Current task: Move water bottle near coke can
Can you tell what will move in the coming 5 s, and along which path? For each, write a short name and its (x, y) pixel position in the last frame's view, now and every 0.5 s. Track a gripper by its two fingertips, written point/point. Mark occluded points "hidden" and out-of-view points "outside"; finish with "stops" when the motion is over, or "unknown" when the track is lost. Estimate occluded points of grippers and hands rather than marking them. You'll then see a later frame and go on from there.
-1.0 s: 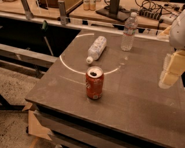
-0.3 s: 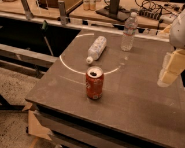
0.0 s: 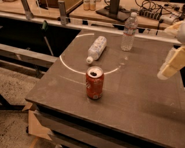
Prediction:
clear water bottle with red-striped label: (129, 33) (129, 33) (129, 33) (129, 33) (129, 33) (129, 33) (129, 33) (128, 32) (129, 31) (136, 34) (138, 41)
robot gripper with cream fingers: (160, 77)/(164, 31) (159, 66)/(173, 30) (154, 59)/(173, 33) (148, 57)/(168, 34) (138, 52)/(160, 32) (127, 48)/(149, 30) (121, 43)/(138, 30) (120, 39)/(129, 31) (122, 37)/(127, 32) (128, 41)/(132, 35) (131, 49)/(134, 42)

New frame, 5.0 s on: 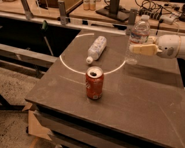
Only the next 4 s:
clear water bottle with red-striped label: (138, 41) (137, 42) (139, 47) (139, 56) (135, 66) (128, 73) (122, 79) (120, 79) (118, 79)
robot gripper with cream fingers: (131, 49)/(134, 42) (130, 50)/(134, 43) (132, 57)/(135, 49) (131, 66)/(134, 58) (127, 77)/(130, 68) (120, 84)/(123, 74) (114, 89)/(118, 79) (113, 93)/(116, 76) (115, 107)/(118, 67)

